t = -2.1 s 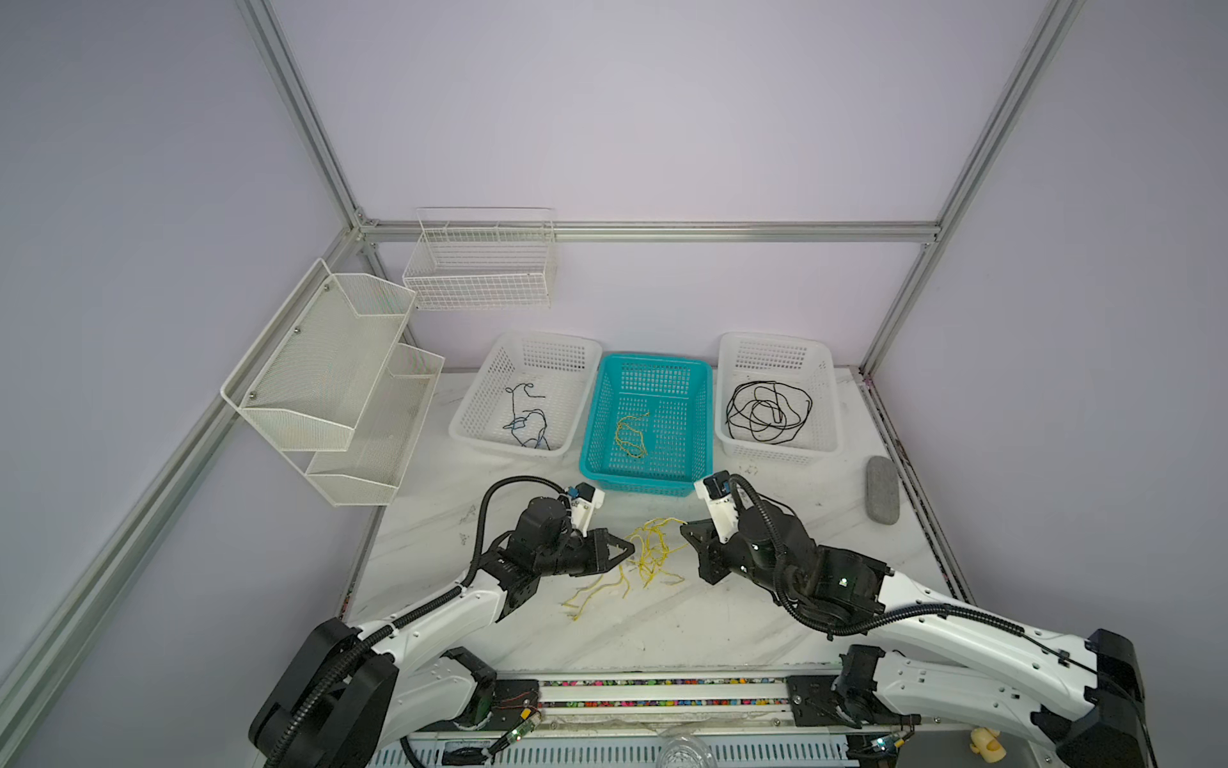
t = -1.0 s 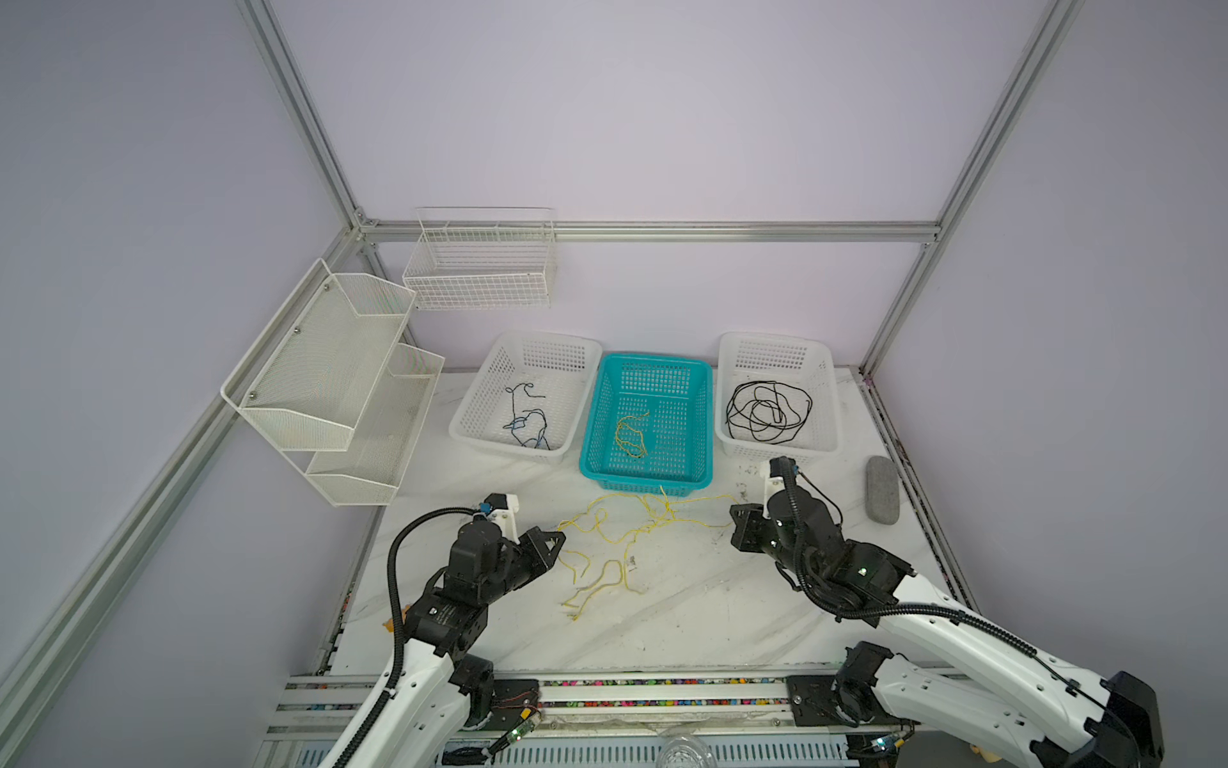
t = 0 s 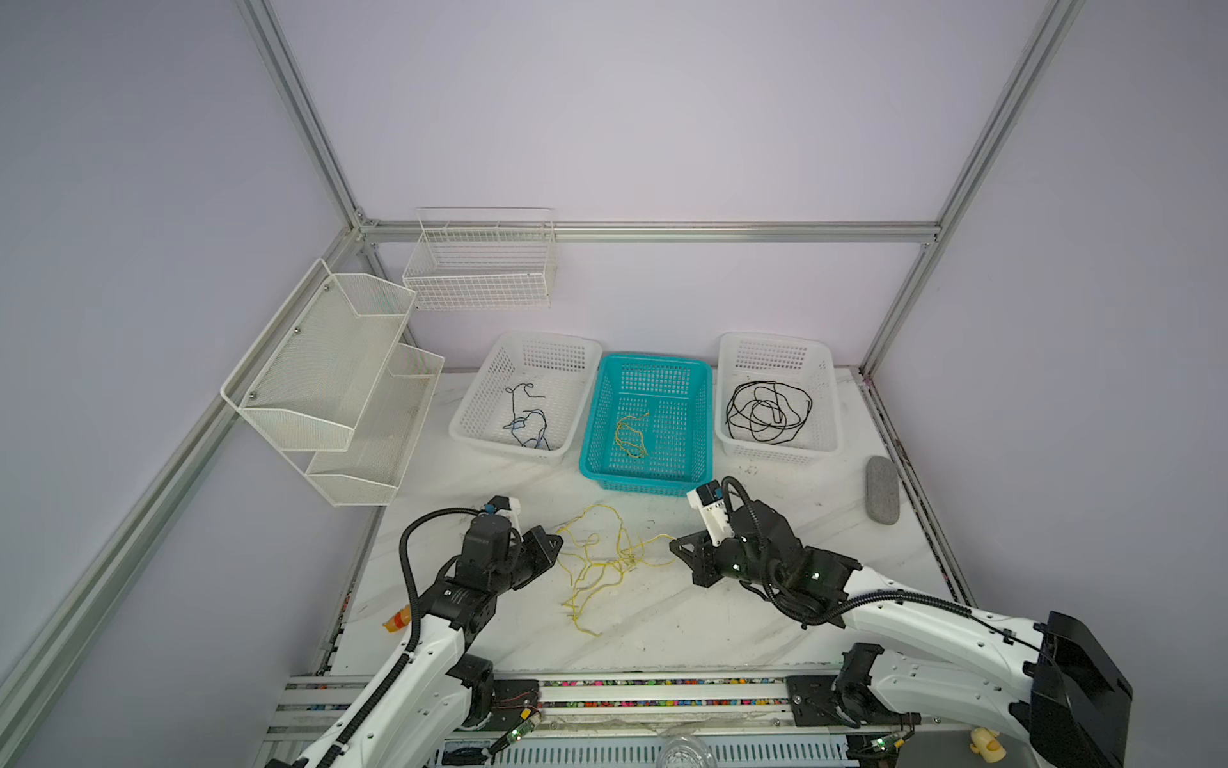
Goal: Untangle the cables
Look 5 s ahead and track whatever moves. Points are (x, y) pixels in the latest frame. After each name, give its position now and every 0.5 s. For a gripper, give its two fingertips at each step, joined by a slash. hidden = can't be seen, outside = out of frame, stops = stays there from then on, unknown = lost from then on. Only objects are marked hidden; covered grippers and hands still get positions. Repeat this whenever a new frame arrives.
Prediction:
yellow cable: (616, 543) (633, 536) (668, 518) (668, 515) (654, 524) (639, 522) (655, 475) (668, 434) (655, 412) (649, 431) (646, 446)
yellow cable: (602, 553) (602, 545) (626, 532) (626, 532) (643, 566) (675, 637) (670, 632) stops
yellow cable: (589, 584) (595, 551) (599, 540) (599, 540) (602, 605) stops
short yellow cable: (626, 551) (629, 532) (650, 516) stops
robot's left gripper: (560, 541)/(561, 541) (551, 543)/(552, 542) (557, 547)/(558, 546) (557, 552)/(568, 544) (545, 540)/(571, 523) (560, 524)/(582, 512) (548, 526)/(580, 512) (513, 498)/(558, 489) (498, 494)/(546, 484) stops
robot's right gripper: (671, 546)/(672, 546) (682, 538)/(683, 537) (737, 516)/(738, 515) (729, 511)/(730, 510) (701, 516)/(702, 515) (706, 506)/(708, 505) (714, 470)/(715, 470) (728, 421)/(730, 421) (708, 403)/(709, 404) (696, 411)/(697, 411) (683, 409)/(702, 414)

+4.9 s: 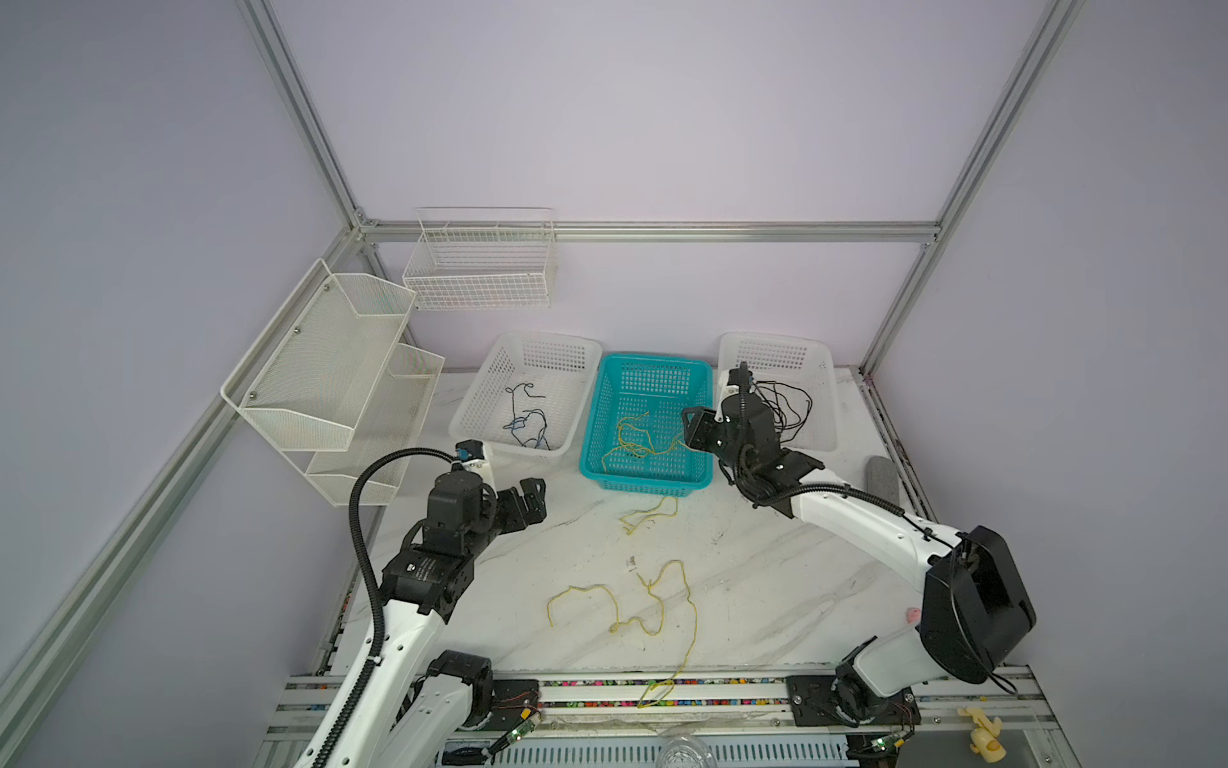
yellow cable: (668, 630) (668, 630) (668, 630) (668, 630) (668, 630) (668, 630) (670, 627) (674, 608) (675, 555) (673, 466) (672, 420)
robot's right gripper: (685, 410)/(700, 414) (683, 398)/(723, 405) (674, 481)/(712, 480) (688, 567)/(716, 565) (680, 601)/(700, 598) (683, 605)/(697, 603) (689, 605)/(692, 604) (693, 588)/(695, 587) (694, 531)/(696, 531) (688, 454)/(690, 454) (699, 392)/(701, 393)

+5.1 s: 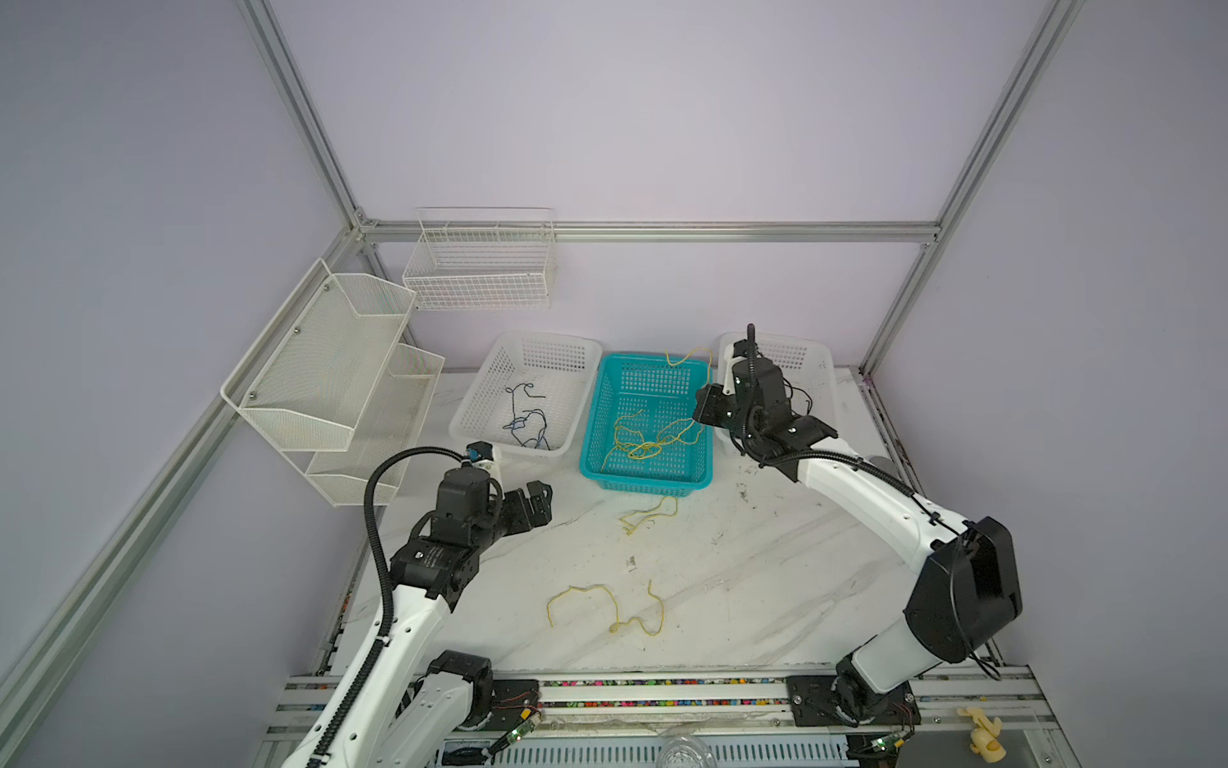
yellow cable: (672, 417) (664, 422) (654, 432) (643, 434) stops
yellow cable: (606, 609) (606, 609) (606, 609) (606, 609) (606, 609) (606, 609) (606, 609) (617, 577) (631, 538) (644, 499) (656, 434)
robot's left gripper: (503, 500)/(550, 490) (503, 502)/(551, 491) (503, 502)/(551, 491) (503, 502)/(551, 491) (509, 507)/(555, 496) (541, 520)/(586, 514) (533, 515)/(581, 518) (531, 516)/(579, 519) (531, 516)/(580, 519) (534, 520)/(583, 522) (544, 523)/(590, 520)
robot's right gripper: (698, 393)/(699, 394) (677, 405)/(678, 406) (669, 405)/(679, 408) (666, 404)/(687, 410) (626, 503)/(649, 493) (616, 600)/(634, 582) (612, 614)/(627, 598) (613, 608)/(616, 606) (619, 592)/(620, 591) (659, 510)/(660, 510) (680, 442)/(682, 442)

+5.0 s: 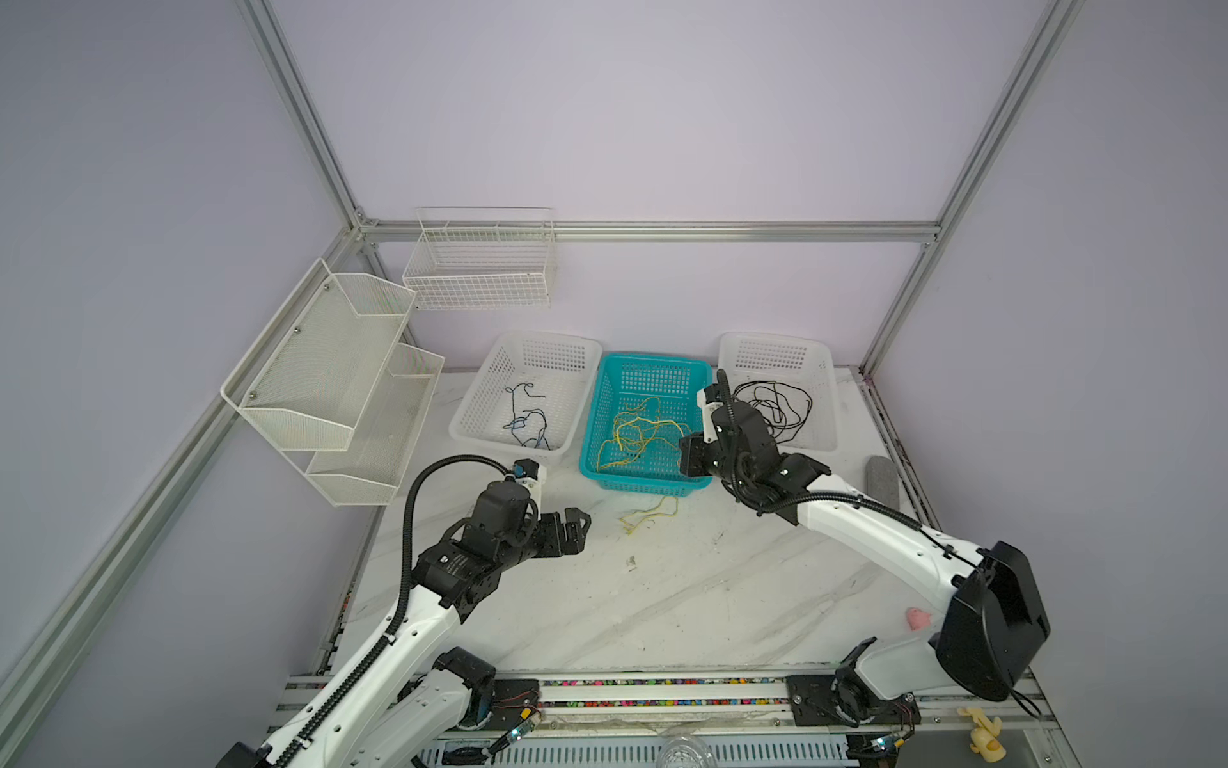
yellow cable: (656, 434) (633, 424) (631, 432) (637, 442) stops
robot's left gripper: (544, 523)/(590, 520) (544, 524)/(590, 521) (544, 525)/(590, 521) (545, 525)/(590, 521) (550, 526)/(595, 522) (573, 524)/(616, 521) (591, 520)/(632, 522) (607, 512)/(641, 518) (620, 516)/(643, 521) (629, 522)/(641, 525) (639, 529)/(644, 530)
robot's right gripper: (680, 442)/(682, 442) (655, 428)/(657, 428) (652, 433)/(653, 433) (650, 432)/(658, 433) (653, 414)/(678, 416) (688, 407)/(721, 410) (711, 425)/(753, 427) (708, 482)/(745, 478) stops

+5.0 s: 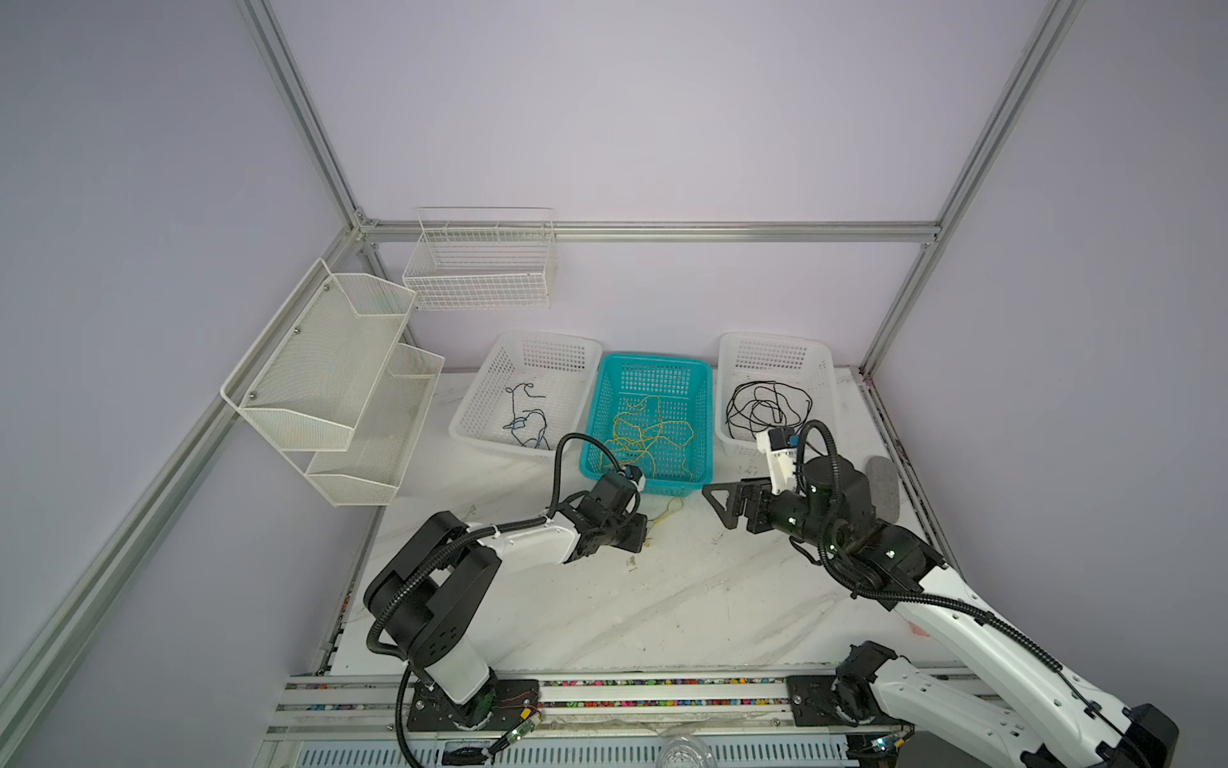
short yellow cable: (656, 516) (664, 524) (669, 526) (670, 511) (677, 484) (681, 492) (683, 452) (677, 425) (672, 423) (671, 433) (669, 440)
robot's left gripper: (639, 529)/(644, 530) (649, 538)/(650, 538) (657, 547)/(658, 547) (649, 527)/(650, 528) (661, 486)/(662, 487) (670, 499)/(671, 500) (666, 468)/(667, 469) (653, 425)/(654, 425) (648, 429)/(650, 430) (634, 420)/(658, 432) (607, 370)/(655, 387)
robot's right gripper: (705, 489)/(741, 483) (701, 518)/(734, 516) (696, 523)/(727, 527) (693, 531)/(722, 532) (692, 534)/(721, 533) (693, 535)/(722, 533) (696, 531)/(725, 529) (698, 531)/(727, 528) (698, 530)/(727, 528) (698, 530)/(727, 528) (709, 517)/(741, 516)

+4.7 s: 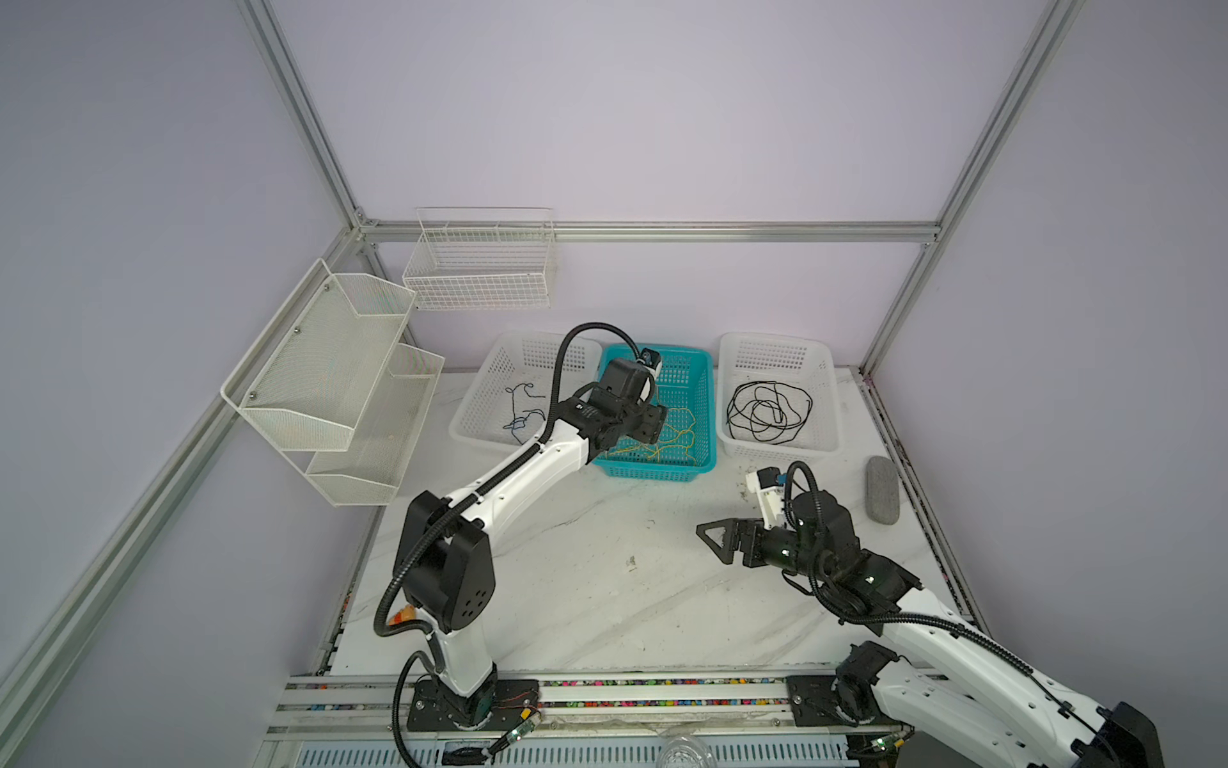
robot's left gripper: (629, 400)/(662, 414) (582, 382)/(636, 399) (516, 447)/(573, 455) (499, 473)/(555, 476) (494, 474)/(550, 475) (494, 476)/(550, 477) (494, 474)/(550, 475) (494, 475)/(550, 477) (476, 479)/(529, 472) (459, 481)/(509, 473) (454, 468)/(502, 458)
robot's right gripper: (699, 529)/(729, 527) (718, 503)/(752, 503) (769, 458)/(809, 467) (798, 433)/(848, 455) (808, 434)/(856, 455) (811, 436)/(859, 454) (798, 439)/(847, 450) (786, 443)/(833, 450) (792, 434)/(837, 444) stops

